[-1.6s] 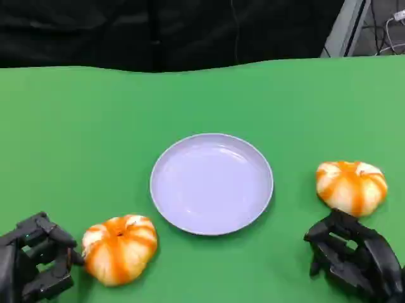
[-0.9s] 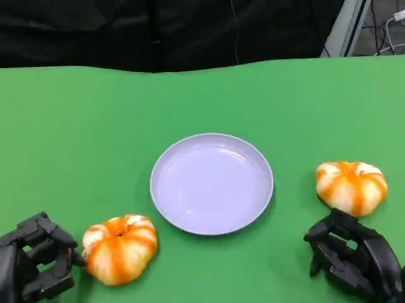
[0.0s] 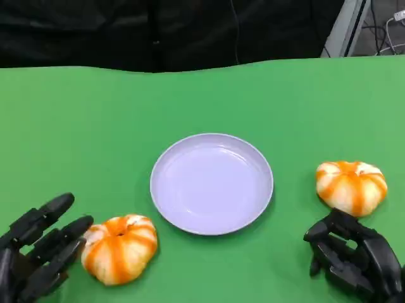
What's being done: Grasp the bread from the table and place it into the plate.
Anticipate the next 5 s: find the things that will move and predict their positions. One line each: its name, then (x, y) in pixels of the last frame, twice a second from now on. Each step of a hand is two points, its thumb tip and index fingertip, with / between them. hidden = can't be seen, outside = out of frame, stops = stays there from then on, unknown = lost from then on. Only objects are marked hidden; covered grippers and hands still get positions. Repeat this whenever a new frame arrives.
orange-striped bread bun: (120, 249) (119, 249) (119, 249) (119, 247) (119, 248) (118, 248) (116, 248) (111, 245) (107, 239) (106, 218) (112, 194)
left robot hand: (84, 240)/(72, 196) (104, 269)/(98, 199) (121, 287)/(122, 207) (135, 292)/(143, 224) (131, 287)/(143, 224) (120, 285)/(143, 227) (118, 282)/(140, 231) (119, 278)/(131, 235) (117, 274)/(127, 231) (116, 256)/(126, 221) (122, 236)/(131, 214)

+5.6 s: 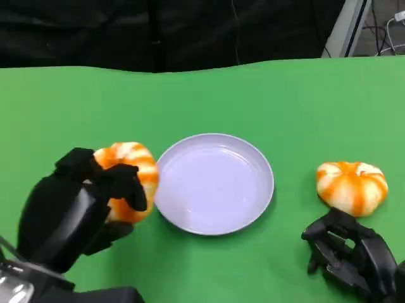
orange-striped bread bun: (122, 182) (139, 179) (161, 175) (186, 166) (193, 164) (202, 169) (210, 175) (209, 177) stops
left robot hand: (132, 227)/(142, 209) (147, 224)/(157, 206) (166, 218)/(177, 201) (188, 207)/(200, 189) (195, 203)/(206, 184) (203, 205)/(215, 185) (211, 206)/(223, 187) (215, 208)/(229, 176) (218, 209)/(235, 164) (217, 195)/(233, 150) (189, 182)/(203, 130)
right robot hand: (311, 240)/(303, 237) (310, 240)/(302, 237) (309, 241)/(301, 237) (306, 241)/(298, 237) (304, 242)/(296, 238) (301, 243)/(292, 238) (297, 243)/(288, 238) stops

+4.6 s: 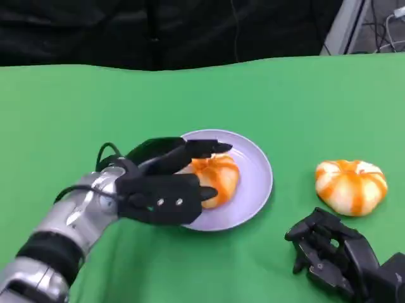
left robot hand: (216, 192)/(232, 147) (182, 179)/(196, 126) (134, 217)/(151, 155) (99, 230)/(109, 171) (77, 238)/(84, 181) (76, 239)/(83, 182) (70, 236)/(74, 180) (76, 232)/(75, 183) (78, 234)/(78, 186) (77, 235)/(80, 190) (78, 234)/(85, 195)
right robot hand: (296, 242)/(286, 237) (297, 242)/(287, 237) (297, 242)/(288, 237) (300, 242)/(291, 237) (301, 242)/(292, 237) stops

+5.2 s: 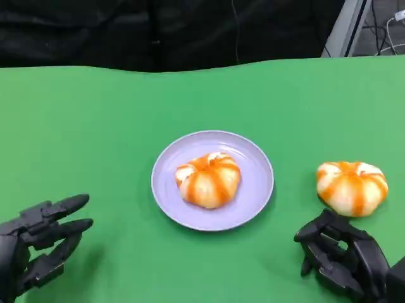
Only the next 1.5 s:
left robot hand: (80, 234)/(88, 197) (78, 235)/(96, 226) (73, 240)/(89, 239) (73, 240)/(90, 239)

